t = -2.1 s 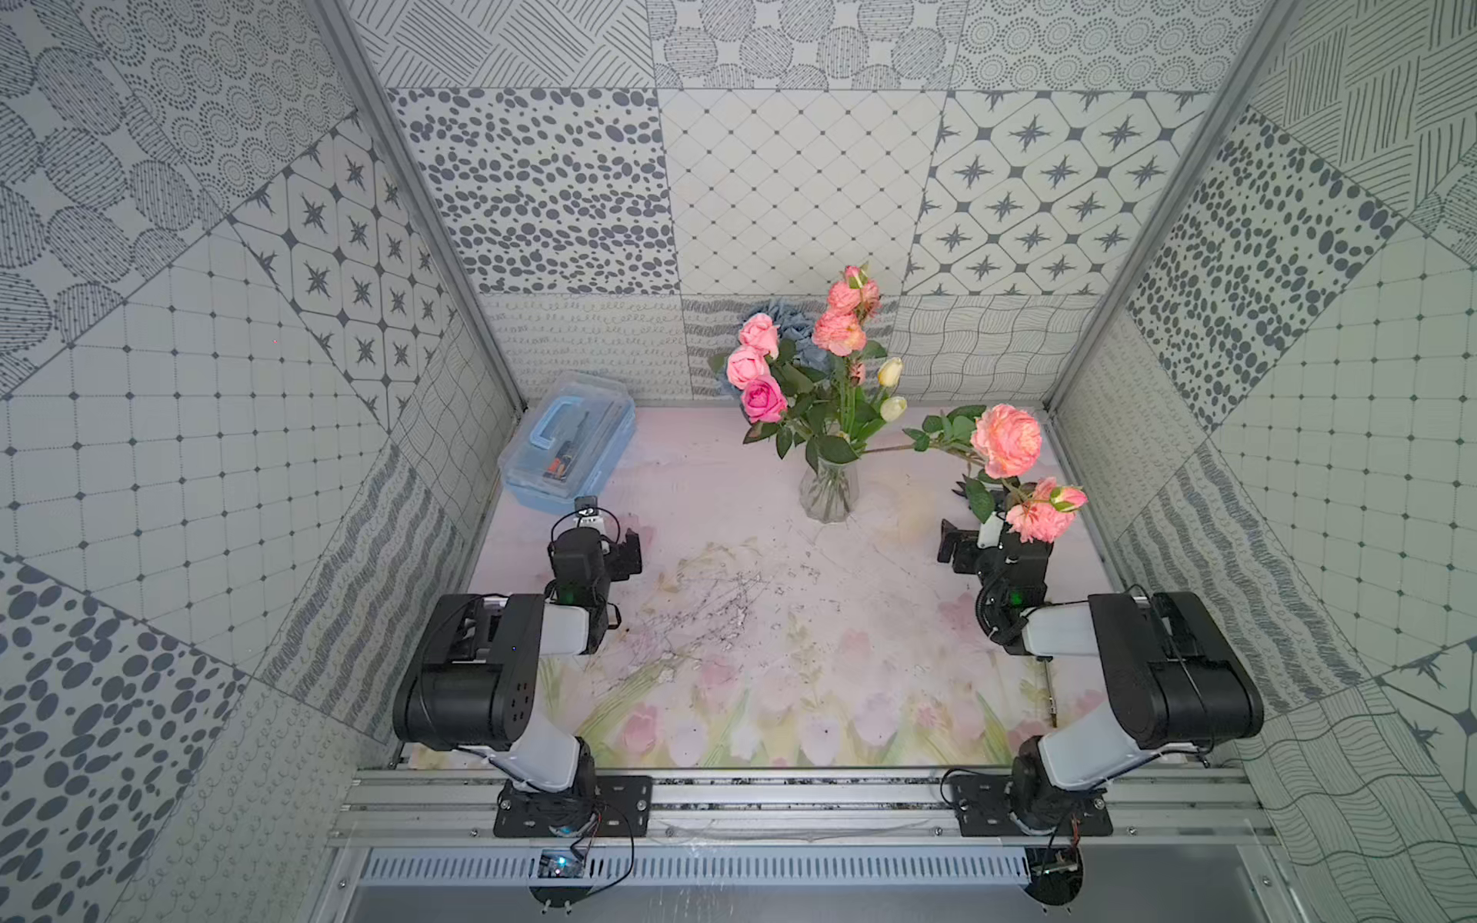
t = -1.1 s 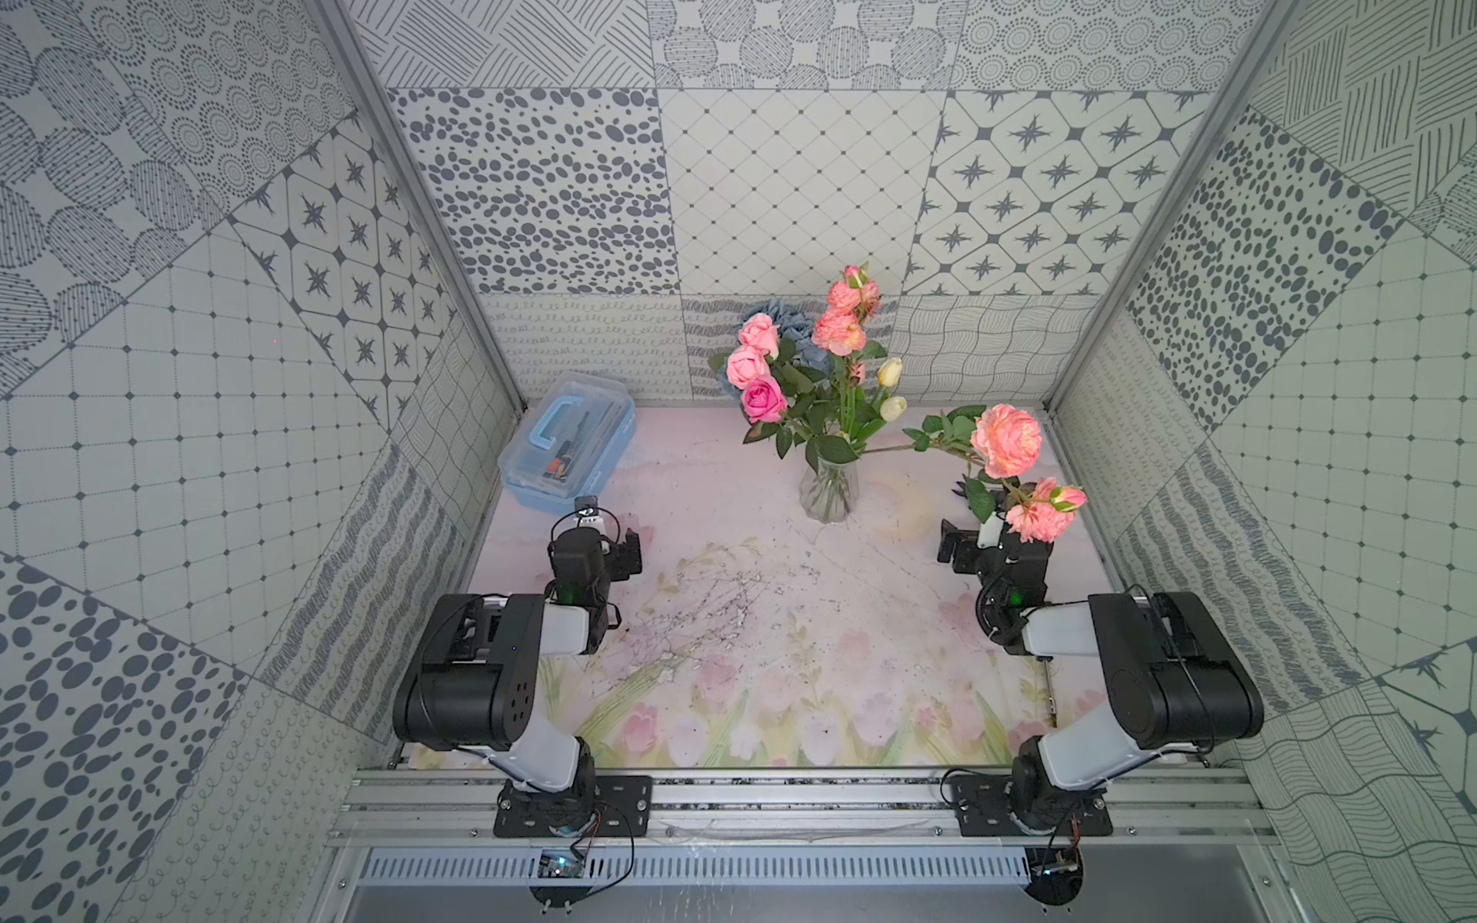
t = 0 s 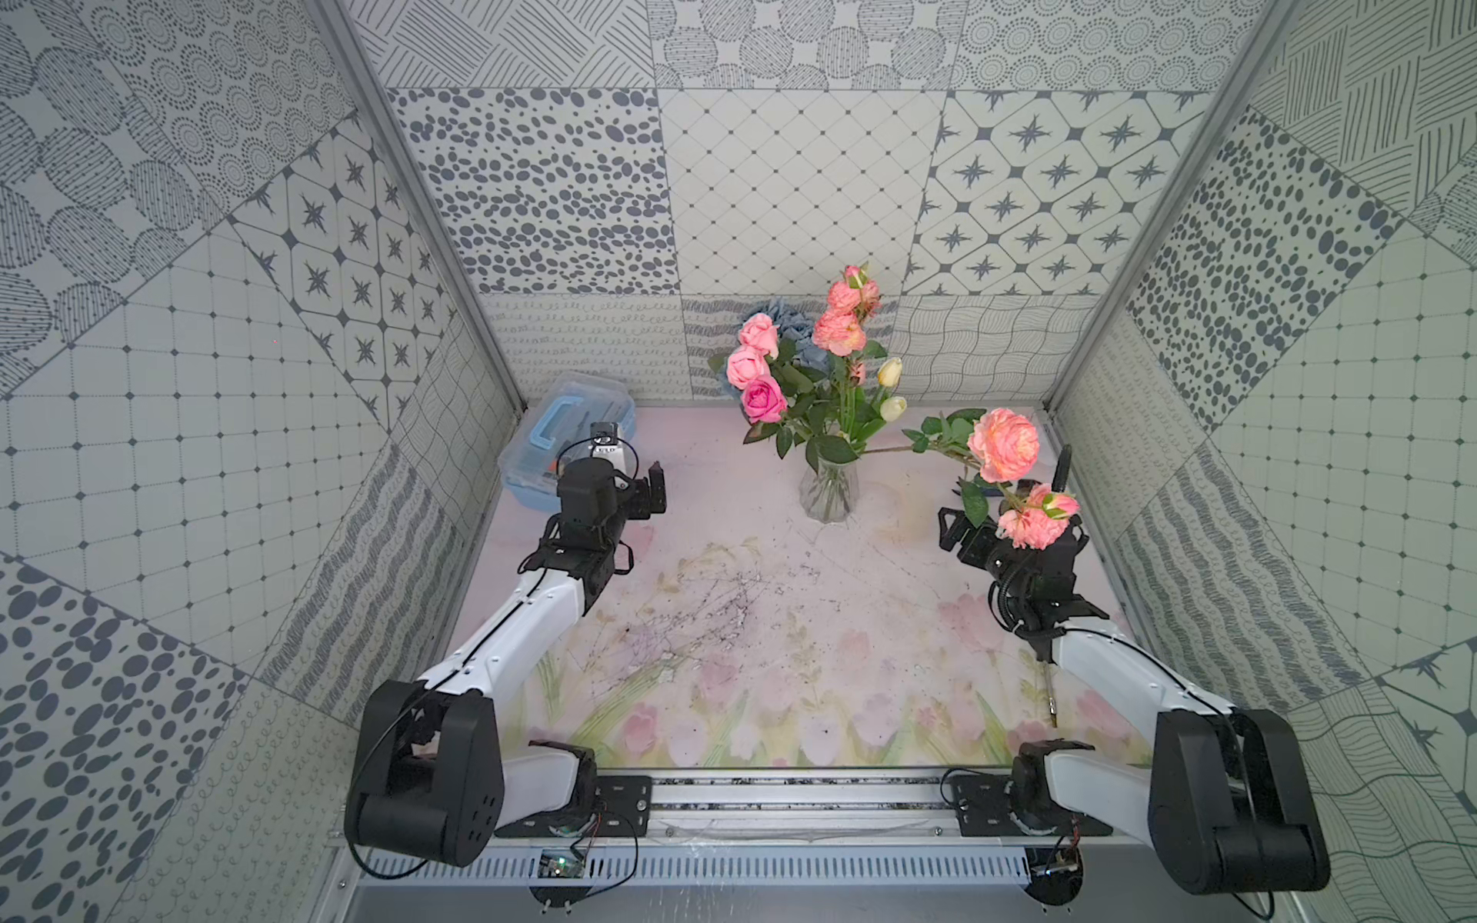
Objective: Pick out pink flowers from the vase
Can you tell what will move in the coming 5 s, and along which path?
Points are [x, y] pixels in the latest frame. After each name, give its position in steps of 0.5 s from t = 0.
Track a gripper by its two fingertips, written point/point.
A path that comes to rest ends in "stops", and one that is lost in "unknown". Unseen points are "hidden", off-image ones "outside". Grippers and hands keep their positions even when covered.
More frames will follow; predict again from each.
coral pink peony stem: [983, 464] [977, 460] [969, 437] [973, 422] [988, 385] [1038, 342] [1173, 315] [1199, 322] [1050, 426] [962, 486] [948, 498]
left gripper: [602, 461]/[658, 461] [611, 455]/[666, 455] [616, 455]/[674, 457] [619, 455]/[676, 457] [619, 457]/[676, 457] [619, 457]/[677, 459] [629, 459]/[686, 461] [684, 477]/[738, 484] [724, 488]/[774, 496] [742, 487]/[790, 497] [745, 479]/[792, 488]
right gripper: [939, 510]/[983, 501] [856, 506]/[902, 501] [860, 451]/[900, 447] [876, 437]/[896, 434] [899, 410]/[906, 408] [928, 373]/[935, 373] [999, 357]/[1008, 355] [1037, 397]/[1046, 395] [985, 467]/[993, 466] [945, 503]/[953, 503] [933, 508]/[944, 508]

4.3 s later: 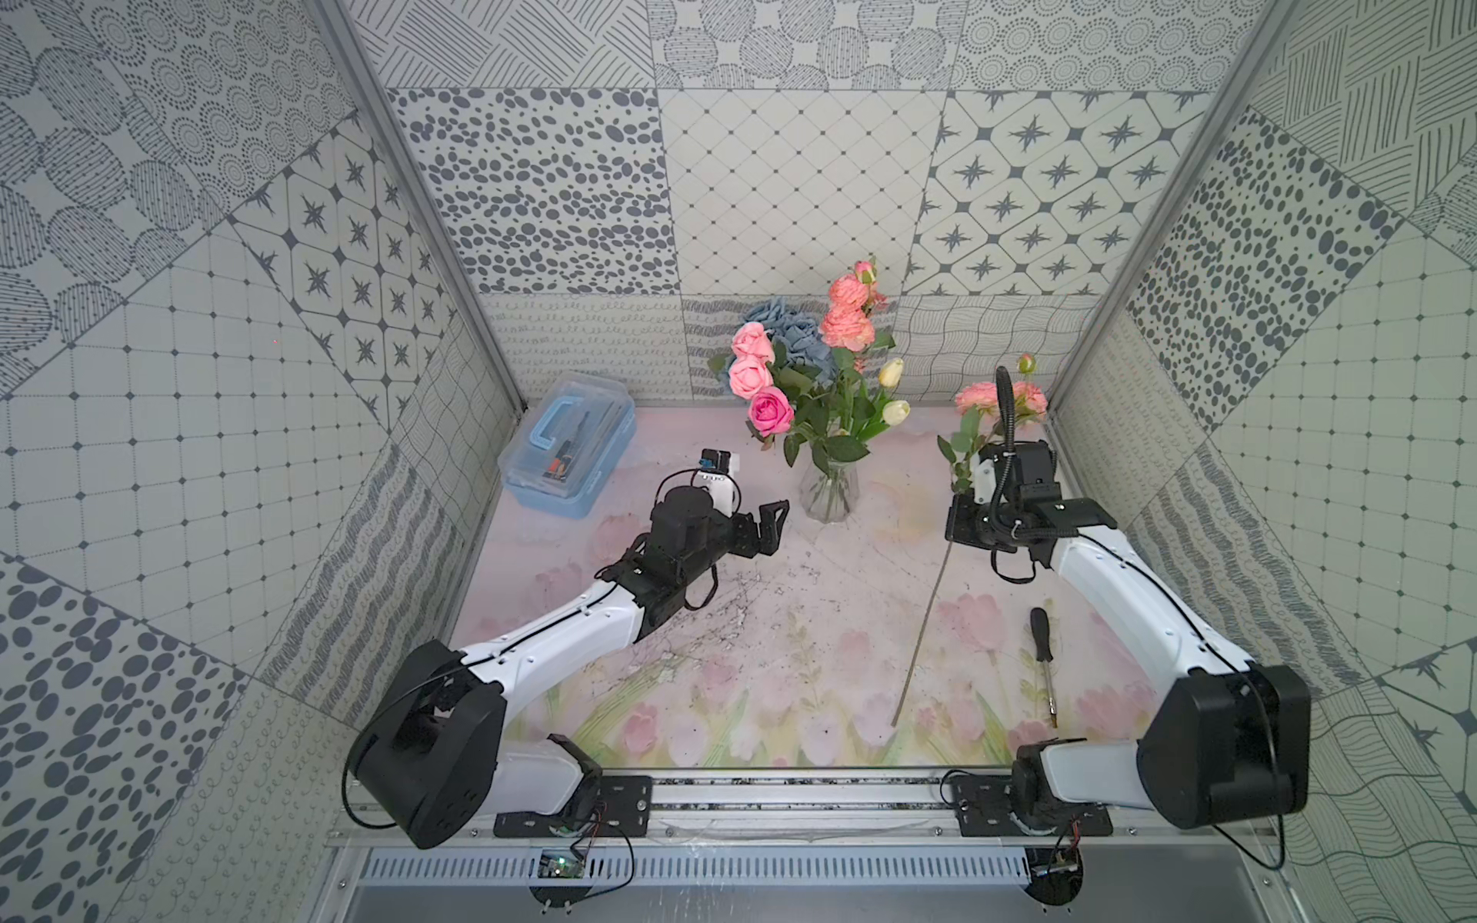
coral pink peony stem: [969, 480] [955, 492] [940, 504] [930, 512] stops
light pink rose: [785, 420] [785, 420] [785, 420] [785, 420] [785, 420] [785, 419] [785, 419] [785, 413] [785, 401] [785, 383] [787, 321]
left gripper: [741, 491]/[789, 501] [743, 483]/[791, 492] [746, 474]/[793, 483] [747, 461]/[791, 470] [744, 439]/[784, 447] [749, 428]/[784, 437] [763, 426]/[796, 438] [777, 424]/[804, 436] [788, 422]/[805, 431] [796, 412]/[803, 418] [803, 342]/[810, 347]
right gripper: [951, 501]/[958, 501] [939, 506]/[948, 506] [927, 511]/[939, 511] [917, 517]/[934, 515] [913, 525]/[939, 518] [921, 533]/[953, 524] [935, 543]/[967, 533] [940, 547]/[973, 539] stops

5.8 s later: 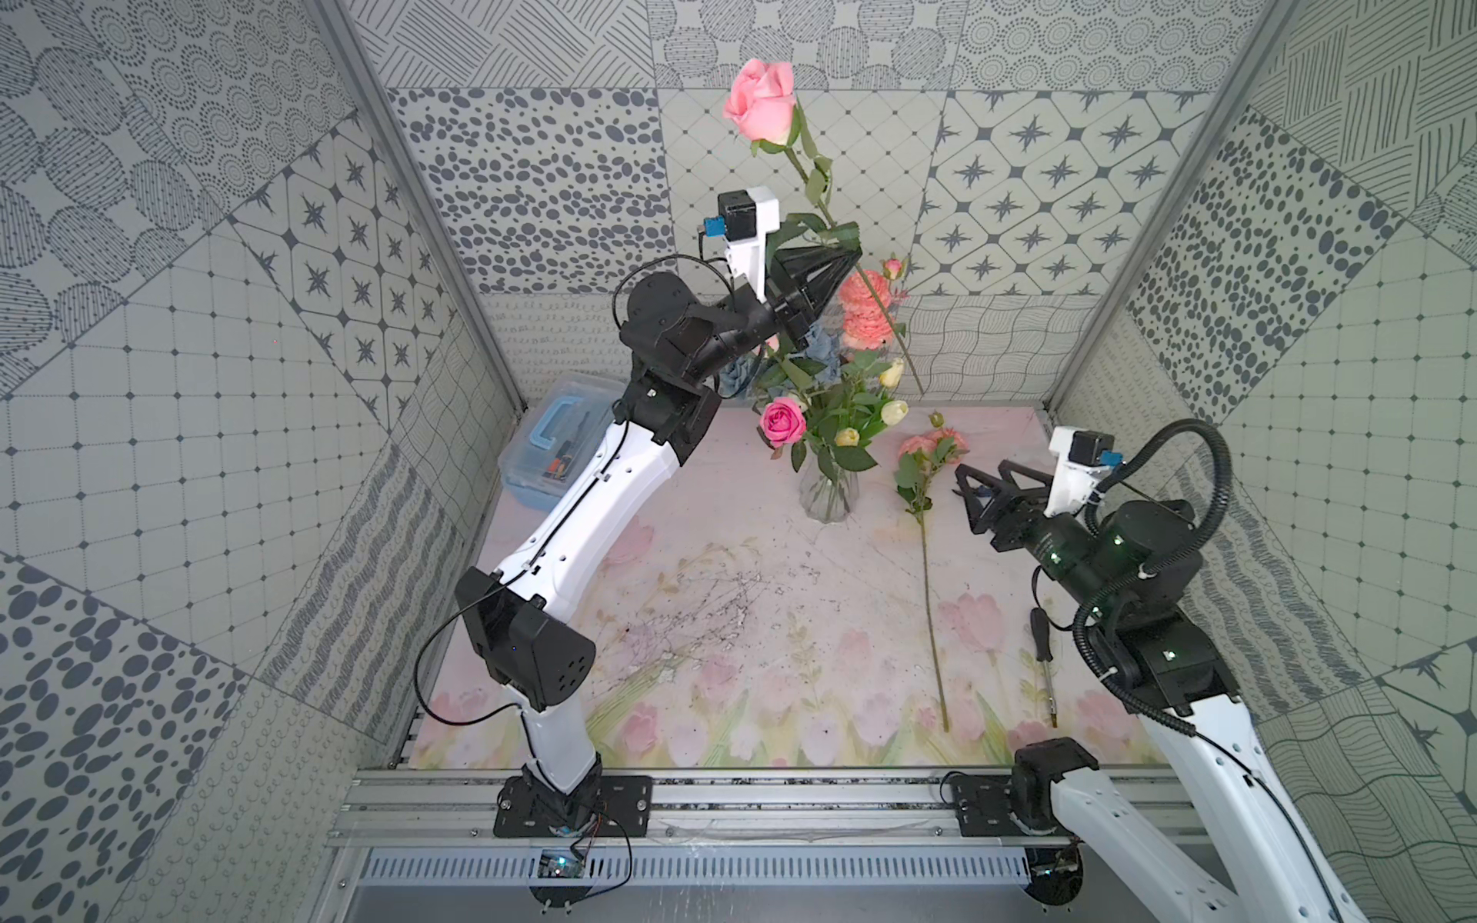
light pink rose: [812, 196] [937, 305] [955, 353] [974, 387] [949, 473] [932, 517] [919, 533] [905, 542] stops
light pink rose: [792, 395] [792, 395] [792, 395] [792, 395] [792, 395] [792, 395] [792, 395] [792, 395] [792, 393] [794, 386] [785, 365]
left gripper: [854, 247]/[859, 254] [949, 362]/[951, 369] [947, 365]/[955, 385] [896, 305]/[927, 343] [795, 325]/[830, 325] [740, 379]/[773, 380] [741, 402]/[775, 405] [754, 414]/[787, 420] [776, 415]/[806, 426] [804, 391]/[820, 396] [802, 373]/[810, 377]
right gripper: [955, 468]/[1002, 461] [942, 411]/[969, 390] [924, 418]/[934, 411] [944, 438]/[952, 434] [939, 497]/[948, 495] [932, 524]/[945, 519] [931, 535]/[950, 525] [924, 542]/[944, 527] [915, 542]/[936, 523] stops

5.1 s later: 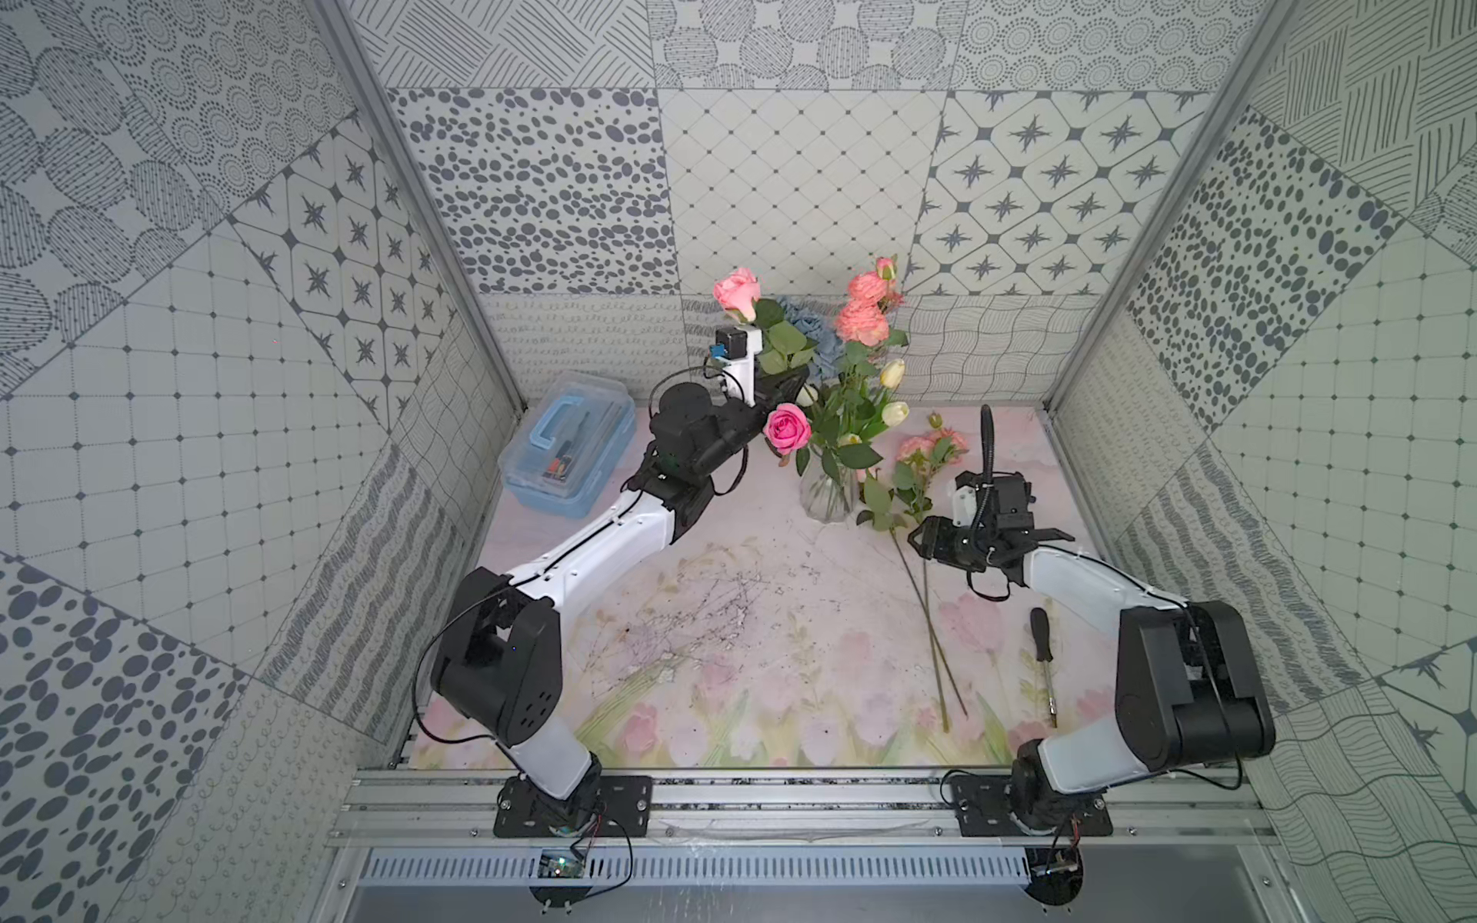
light pink rose: [782, 360] [797, 266] [889, 269] [946, 311] [965, 318] [950, 410] [933, 482] [916, 515] [905, 524] stops
left gripper: [801, 369]/[808, 374] [821, 284]/[828, 290] [912, 306]/[916, 313] [965, 361]/[966, 368] [949, 341]/[969, 398] [864, 367]/[896, 392] [759, 393]/[803, 396] [690, 419]/[740, 419] [679, 444]/[729, 444] stops
right gripper: [909, 535]/[930, 517] [922, 450]/[950, 446] [928, 415]/[960, 394] [926, 404]/[939, 392] [935, 414]/[945, 407] [934, 461]/[943, 456] [921, 498]/[934, 495] [908, 498]/[929, 491] [887, 433]/[912, 422] [858, 377]/[882, 368] [838, 378]/[863, 365]

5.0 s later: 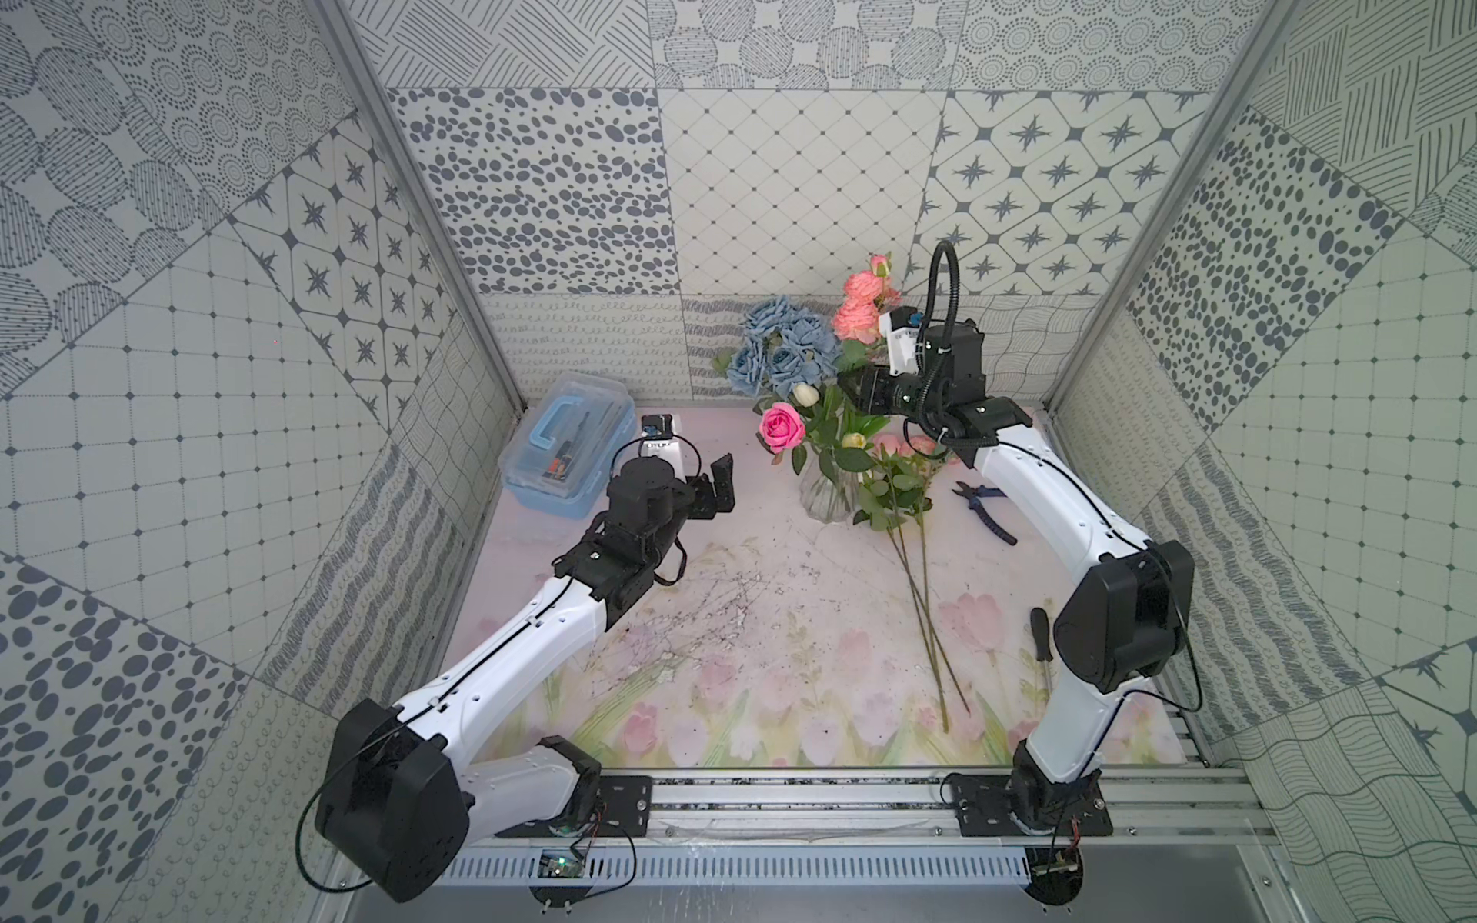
coral pink peony stem: [856, 351] [846, 346] [842, 345] [842, 346] [842, 348] [842, 348] [840, 347] [843, 340] [865, 323] [900, 291] [980, 252]
right gripper: [838, 378]/[863, 365] [839, 378]/[858, 370] [844, 372]/[861, 366] [850, 362]/[870, 357] [856, 352]/[878, 348] [843, 367]/[866, 360] [832, 378]/[850, 369] [837, 374]/[846, 368] [852, 357]/[859, 354] [880, 324]/[887, 322] [940, 292]/[948, 290]

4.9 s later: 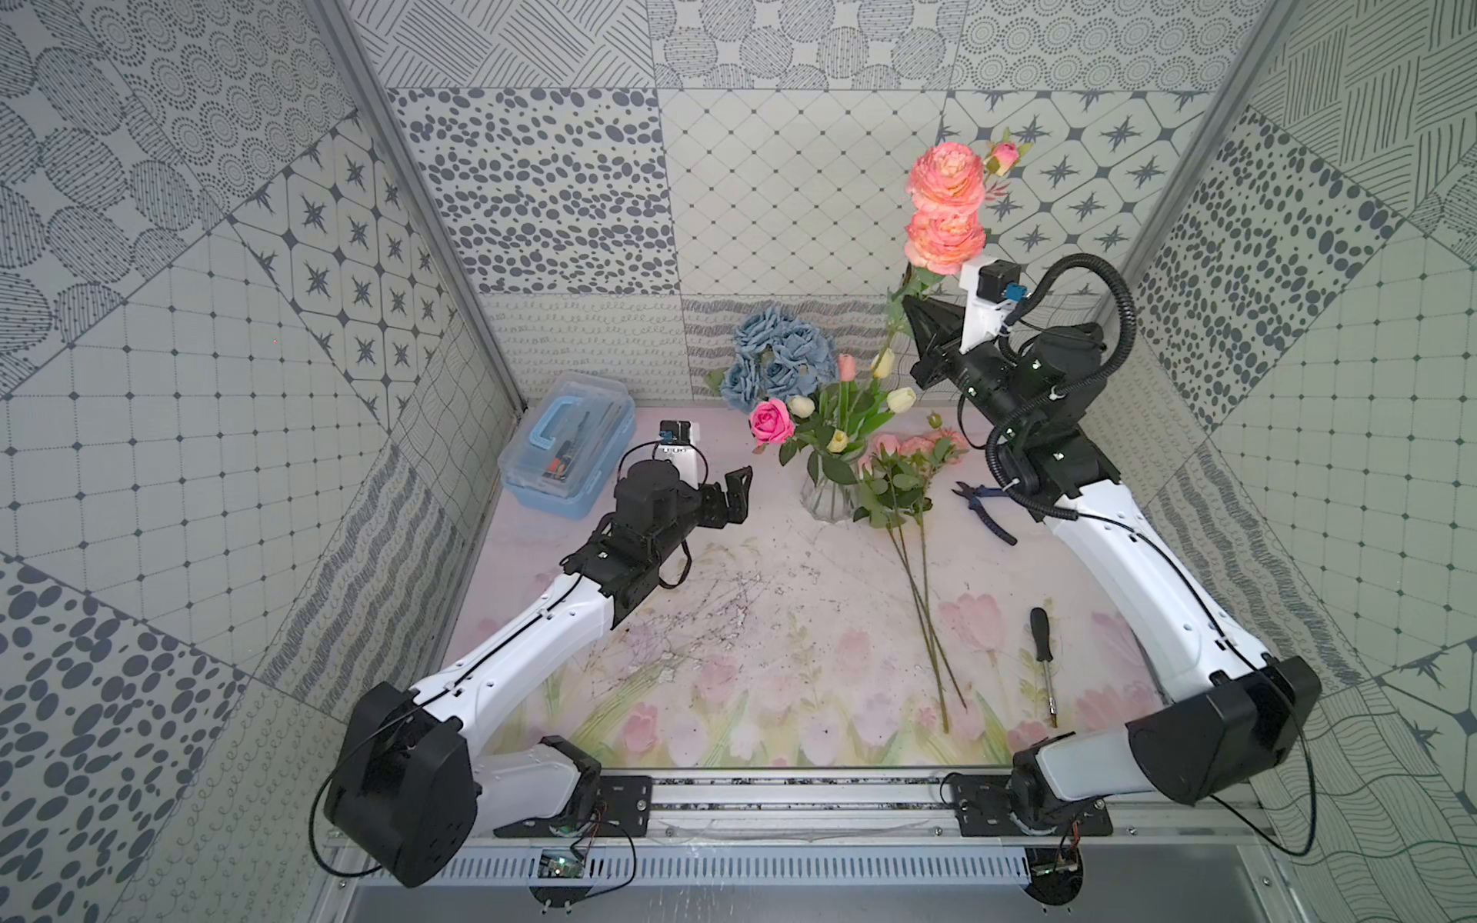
coral pink peony stem: [928, 265] [1082, 244] [976, 411] [931, 478] [916, 502] [912, 510] stops
left gripper: [699, 464]/[752, 466] [699, 459]/[753, 462] [702, 459]/[755, 464] [711, 481]/[760, 489] [731, 483]/[777, 492] [756, 478]/[797, 487] [778, 473]/[815, 482] [782, 471]/[819, 480] [787, 466]/[821, 476] stops
right gripper: [902, 298]/[909, 295] [1018, 299]/[1027, 297] [967, 448]/[976, 445] [921, 477]/[932, 475] [896, 463]/[912, 459] [879, 434]/[901, 427] [860, 407]/[887, 398] [835, 398]/[860, 388] stops

